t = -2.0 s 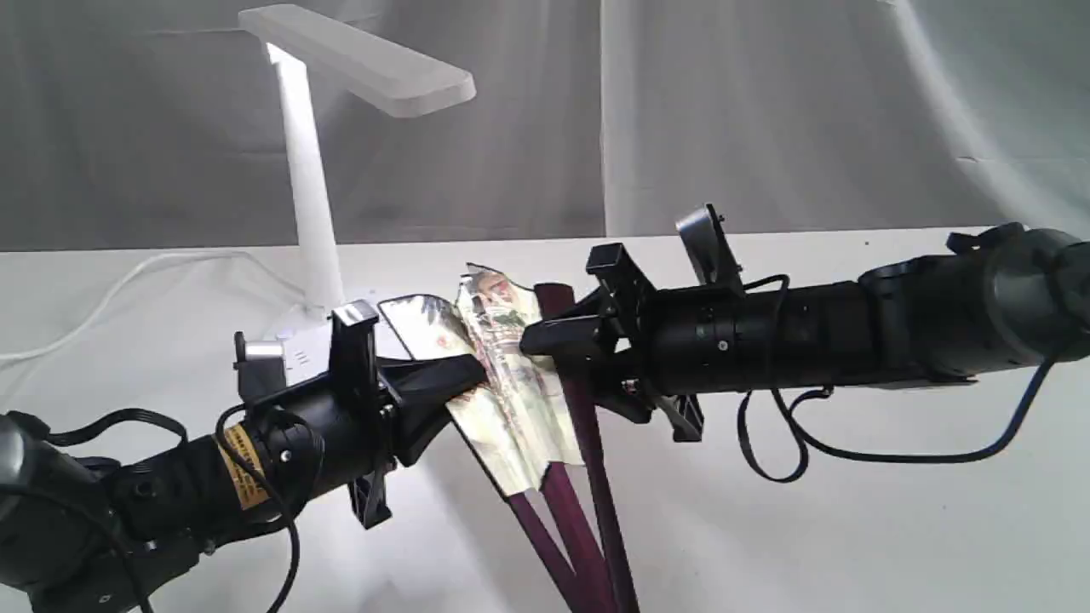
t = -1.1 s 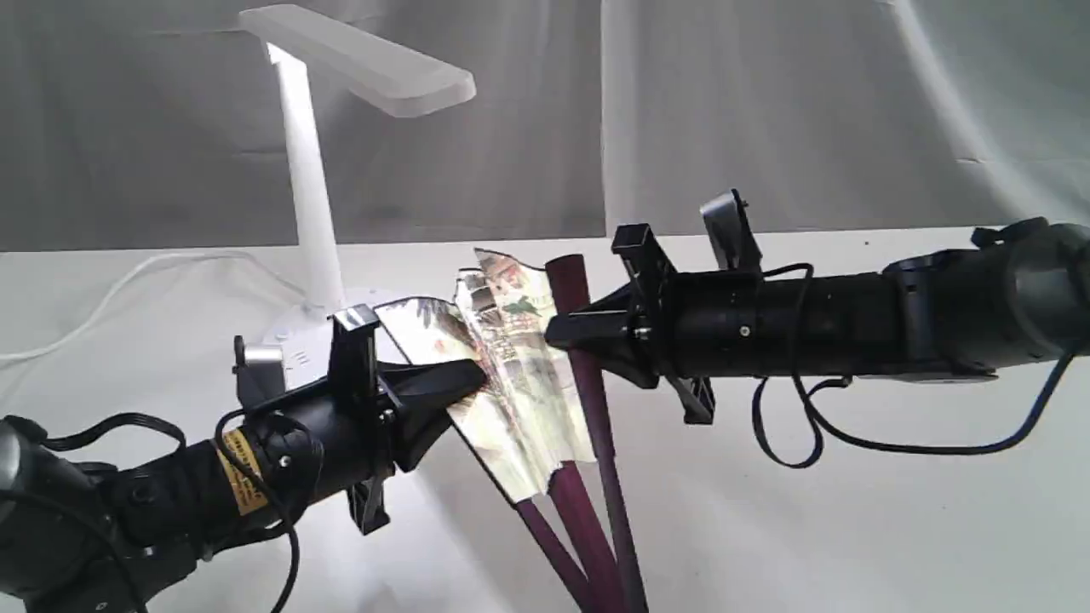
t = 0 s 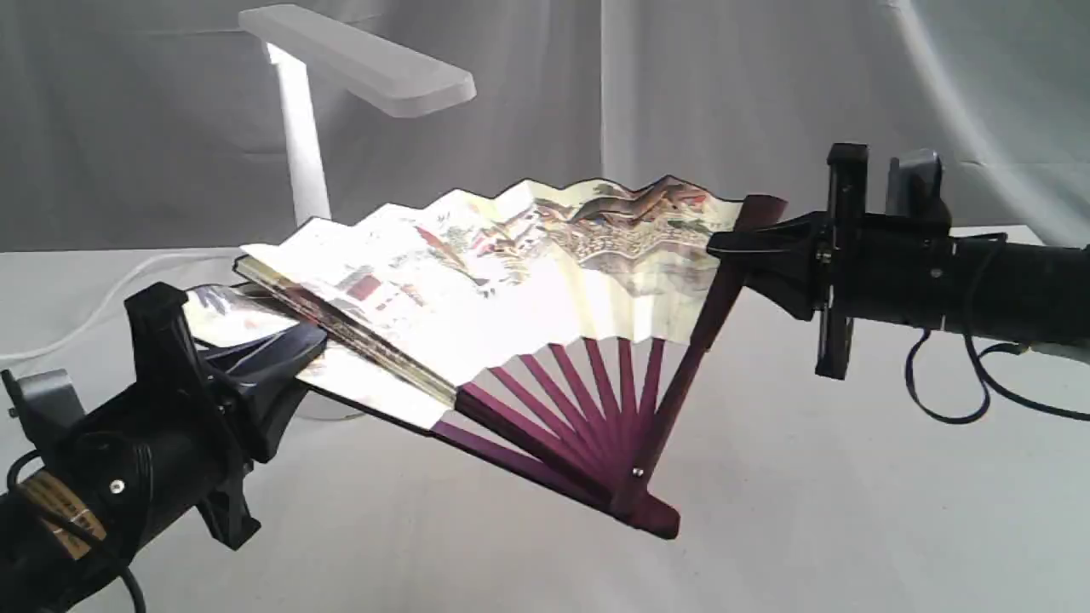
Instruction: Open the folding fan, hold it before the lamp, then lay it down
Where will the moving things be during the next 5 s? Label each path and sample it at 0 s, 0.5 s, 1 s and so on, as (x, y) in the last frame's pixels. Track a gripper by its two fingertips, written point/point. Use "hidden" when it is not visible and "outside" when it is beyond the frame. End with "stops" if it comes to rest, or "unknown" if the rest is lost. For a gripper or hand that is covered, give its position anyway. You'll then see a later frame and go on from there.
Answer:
painted folding fan: (523, 327) (520, 319) (518, 311) (506, 304) (485, 297) (481, 283) (478, 268) (465, 257) (455, 246) (459, 262) (467, 285)
robot's left gripper: (319, 342)/(318, 339) (346, 392)/(345, 389) (259, 355)/(258, 351) (222, 342)/(221, 338) (156, 360)/(154, 356) (156, 364)/(154, 360) (120, 392)/(117, 388) (49, 368)/(44, 363) (19, 367)/(15, 363) (17, 370)/(12, 365) (62, 444)/(59, 439)
robot's right gripper: (707, 249)/(707, 257) (832, 304)/(831, 313) (866, 287)/(865, 298) (860, 329)/(859, 341) (887, 298)/(886, 309) (895, 284)/(893, 296) (910, 243)/(908, 255) (899, 241)/(898, 255) (902, 226)/(900, 241) (900, 228)/(898, 242) (895, 243)/(893, 257)

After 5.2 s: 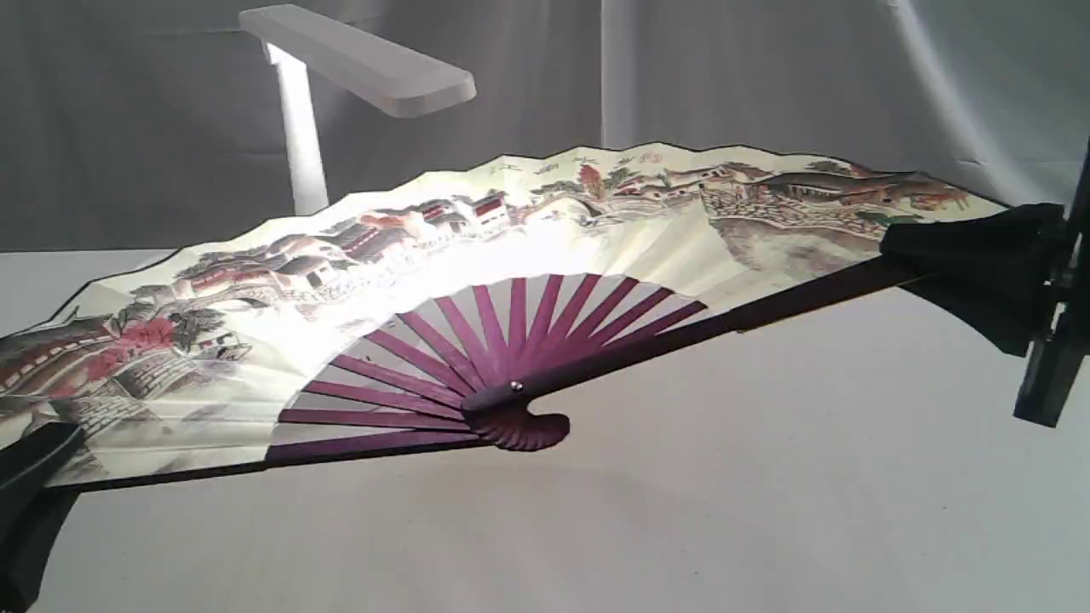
painted folding fan: (470, 295) (470, 293) (470, 293) (470, 293) (470, 293) (473, 281) (473, 276) (472, 283) (487, 293) (426, 313) (480, 301)
robot's left gripper: (62, 444)/(59, 439) (62, 444)/(59, 439) (62, 444)/(59, 439) (62, 444)/(59, 439) (62, 444)/(59, 439) (70, 417)/(66, 412) (70, 414)/(66, 409) (67, 415)/(64, 410) (123, 405)/(121, 400) (133, 382)/(131, 379) (175, 368)/(174, 365)
robot's right gripper: (895, 243)/(893, 257) (895, 243)/(893, 257) (895, 243)/(893, 257) (895, 243)/(893, 257) (895, 243)/(893, 257) (902, 237)/(900, 250) (904, 231)/(903, 244) (898, 248)/(897, 261) (901, 278)/(901, 291) (931, 266)/(935, 311) (937, 251)/(943, 322)

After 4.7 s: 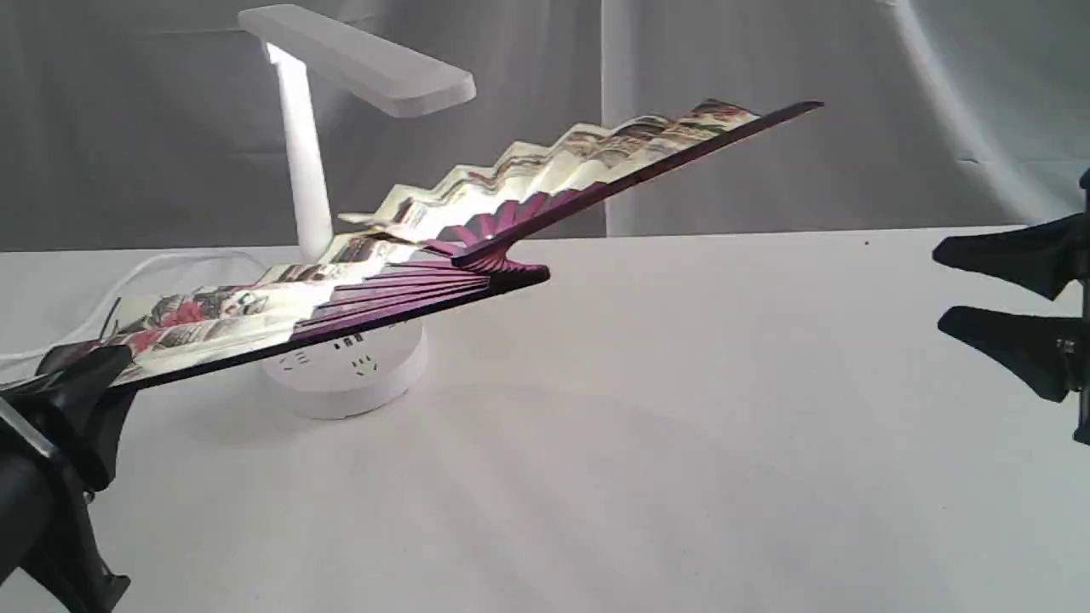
painted folding fan: (436, 255) (507, 318) (585, 369) (664, 419) (693, 434) (697, 439) (699, 445) stops
robot's left gripper: (126, 363)/(124, 361) (190, 380)/(189, 377) (260, 419)/(260, 416) (428, 388)/(428, 385) (478, 438)/(487, 415) (435, 475)/(488, 409) (330, 488)/(411, 449) (150, 460)/(180, 454) (68, 463)/(68, 463) outside outside
robot's right gripper: (937, 253)/(943, 321) (936, 250)/(943, 321) (925, 315)/(947, 380) (922, 326)/(948, 382) (919, 344)/(948, 394) (919, 361)/(951, 409) (914, 377)/(947, 420) (831, 495)/(863, 508) (946, 488)/(978, 489) (986, 484)/(1014, 484) (1013, 501)/(1014, 501)

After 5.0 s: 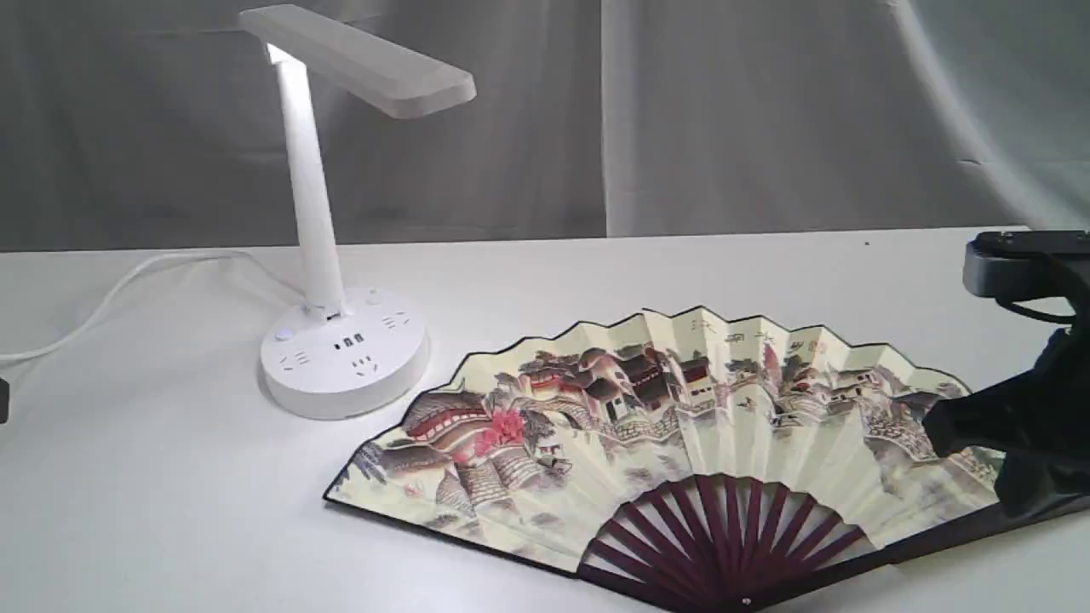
robot's right gripper: (1013, 500)/(1013, 500) (1066, 481)/(1066, 481) (1088, 482)/(1088, 482) (1088, 462)/(1088, 462) outside outside outside outside outside outside outside

